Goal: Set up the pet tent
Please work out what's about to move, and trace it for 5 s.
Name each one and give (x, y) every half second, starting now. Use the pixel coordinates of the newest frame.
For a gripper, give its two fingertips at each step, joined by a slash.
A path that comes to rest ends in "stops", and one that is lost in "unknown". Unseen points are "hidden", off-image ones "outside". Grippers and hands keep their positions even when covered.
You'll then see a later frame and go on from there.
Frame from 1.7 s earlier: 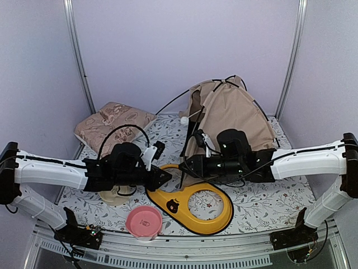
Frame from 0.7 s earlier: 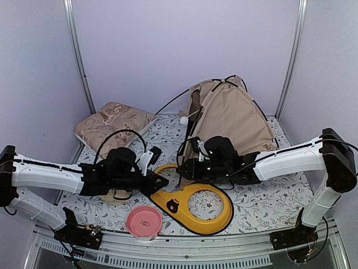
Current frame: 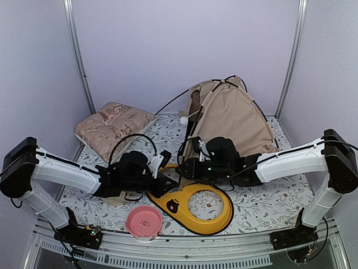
beige pet tent with black poles: (228, 129) (228, 129) (228, 127) (226, 120) (225, 116) (225, 115) (225, 115) (226, 116) (226, 117) (226, 120) (227, 121)
robot's left gripper: (175, 184)/(177, 185) (180, 184)/(180, 184) (176, 181)/(177, 182) (164, 181)/(169, 184) (167, 170)/(172, 173) (170, 166)/(174, 168) (173, 166)/(174, 166) (174, 169)/(174, 169) (174, 173)/(174, 173) (176, 177)/(176, 177) (175, 179)/(175, 180)
robot's right gripper: (176, 169)/(182, 171) (175, 172)/(180, 173) (179, 172)/(179, 172) (173, 152)/(173, 152) (171, 146)/(171, 146) (171, 144)/(172, 144) (172, 143)/(173, 144) (176, 145)/(177, 146) (177, 148)/(178, 148) (177, 151)/(178, 151) (174, 155)/(175, 155)

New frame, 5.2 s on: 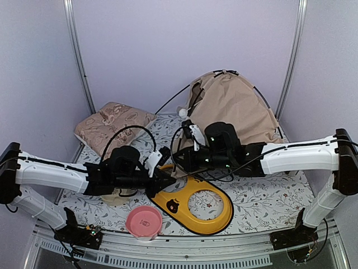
beige pet tent with black poles: (227, 122) (225, 124) (223, 129) (223, 129) (223, 126) (219, 122) (215, 116) (213, 110) (211, 105) (208, 109) (203, 122)
robot's left gripper: (175, 181)/(175, 181) (171, 182)/(171, 182) (166, 172)/(168, 174) (161, 169)/(164, 172) (167, 180)/(171, 186) (171, 169)/(171, 169) (156, 150)/(156, 150) (151, 135)/(151, 135) (151, 134)/(151, 134) (146, 95)/(146, 95) (177, 122)/(177, 122)
robot's right gripper: (174, 156)/(175, 156) (171, 162)/(172, 162) (168, 172)/(168, 172) (170, 175)/(171, 175) (169, 169)/(170, 169) (168, 164)/(174, 164) (197, 136)/(213, 135) (260, 121)/(275, 127) (260, 122)/(265, 123) (269, 101)/(270, 102) (254, 82)/(272, 89)

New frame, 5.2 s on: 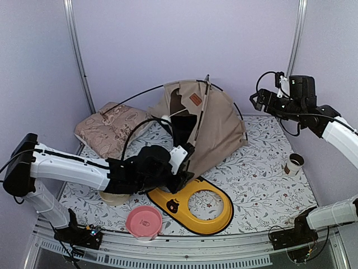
beige pet tent with black poles: (200, 128) (200, 128) (200, 128) (207, 115) (216, 99) (214, 109) (223, 112) (229, 113) stops
robot's left gripper: (185, 166)/(193, 174) (164, 126)/(180, 131) (143, 121)/(160, 123) (131, 87)/(147, 88) (144, 61)/(156, 66) (167, 86)/(177, 94) (176, 106)/(178, 108) (167, 136)/(167, 136) (150, 116)/(162, 123) (154, 120)/(165, 128) (161, 124)/(168, 131)
robot's right gripper: (250, 98)/(268, 105) (206, 124)/(225, 129) (197, 110)/(214, 116) (213, 90)/(215, 91) (228, 73)/(229, 73) (228, 82)/(229, 82) (241, 81)/(242, 81) (253, 79)/(254, 79) (250, 81)/(251, 81) stops

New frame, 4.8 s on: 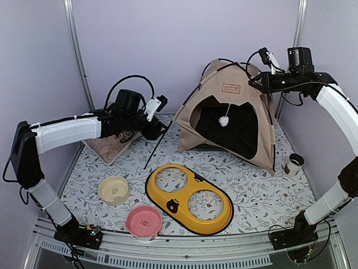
beige pet tent with black poles: (227, 114) (227, 112) (224, 130) (224, 121) (205, 111) (208, 112) (209, 112) (210, 112) (211, 112) (212, 113) (209, 112)
robot's left gripper: (158, 121)/(167, 129) (163, 124)/(169, 130) (170, 127)/(170, 127) (179, 122)/(179, 122) (185, 118)/(185, 118) (194, 124)/(195, 124) (197, 123)/(198, 123) (199, 122)/(199, 122) (200, 123)/(201, 123) (201, 124)/(203, 124) (168, 119)/(177, 121)
robot's right gripper: (250, 82)/(251, 82) (251, 80)/(251, 80) (243, 78)/(254, 77) (235, 79)/(251, 79) (204, 154)/(215, 151) (181, 168)/(189, 168) (176, 174)/(181, 174) stops

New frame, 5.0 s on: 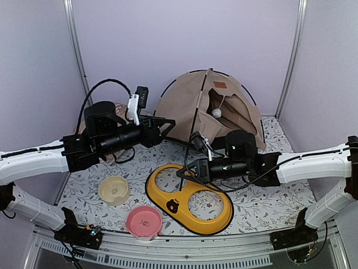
beige pet tent with black poles: (209, 112) (205, 109) (204, 108) (203, 105) (200, 102) (199, 100) (199, 99) (200, 100) (200, 100) (201, 101) (202, 103)
robot's left gripper: (166, 120)/(175, 122) (166, 141)/(173, 143) (179, 140)/(190, 147) (177, 132)/(191, 138) (174, 122)/(191, 129) (177, 117)/(196, 123) (183, 110)/(201, 115) (188, 106)/(201, 110) (192, 112)/(192, 112) (185, 129)/(185, 129) (183, 139)/(183, 139)
robot's right gripper: (178, 174)/(178, 174) (173, 164)/(173, 164) (170, 157)/(170, 157) (166, 131)/(166, 132) (162, 111)/(162, 112) (160, 109)/(160, 110) (158, 104)/(158, 105) (157, 100)/(157, 101) (158, 103)/(158, 104) (174, 109)/(174, 110) (185, 111)/(185, 112)

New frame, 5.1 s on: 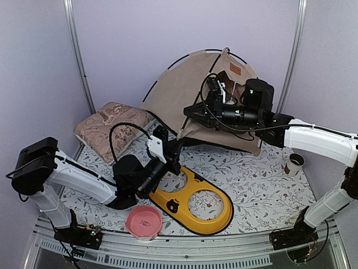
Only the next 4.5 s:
robot's left gripper: (183, 139)/(184, 139) (185, 141)/(185, 141) (186, 142)/(186, 142) (186, 141)/(187, 142) (187, 142)/(187, 142) (188, 142)/(189, 142) (189, 142)/(189, 142) stops
robot's right gripper: (186, 110)/(186, 111) (188, 113)/(189, 113) (190, 113)/(190, 114) (191, 112)/(191, 113) (192, 112)/(192, 112) (192, 111)/(193, 112) (193, 112)/(193, 113) (192, 113)/(193, 114) (191, 117)/(192, 118) (191, 120)/(191, 121)

